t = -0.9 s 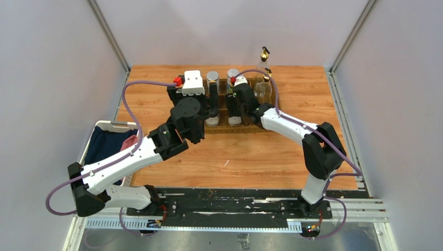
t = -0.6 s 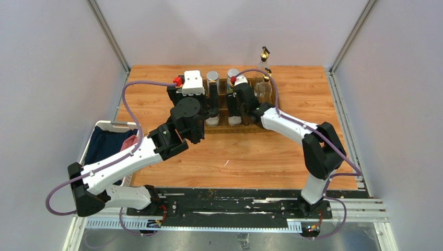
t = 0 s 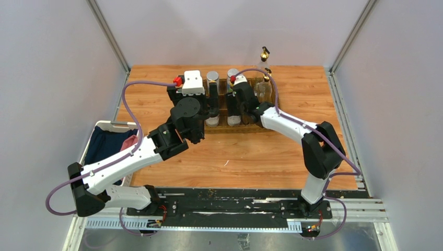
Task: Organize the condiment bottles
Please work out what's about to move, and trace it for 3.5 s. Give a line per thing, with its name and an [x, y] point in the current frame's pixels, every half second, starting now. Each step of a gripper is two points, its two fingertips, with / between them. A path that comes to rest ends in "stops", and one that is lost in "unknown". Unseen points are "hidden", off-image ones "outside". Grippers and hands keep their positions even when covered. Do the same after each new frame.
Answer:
robot's left gripper: [183, 87]/[209, 85] [184, 87]/[209, 85] [184, 88]/[210, 86] [183, 87]/[209, 85] [175, 74]/[203, 72] [164, 56]/[191, 55] [166, 64]/[188, 64] [168, 69]/[188, 69]
robot's right gripper: [229, 108]/[240, 105] [228, 108]/[240, 105] [226, 111]/[241, 106] [225, 102]/[240, 97] [229, 79]/[246, 72] [283, 46]/[307, 41] [292, 59]/[315, 56] [291, 63]/[312, 62]

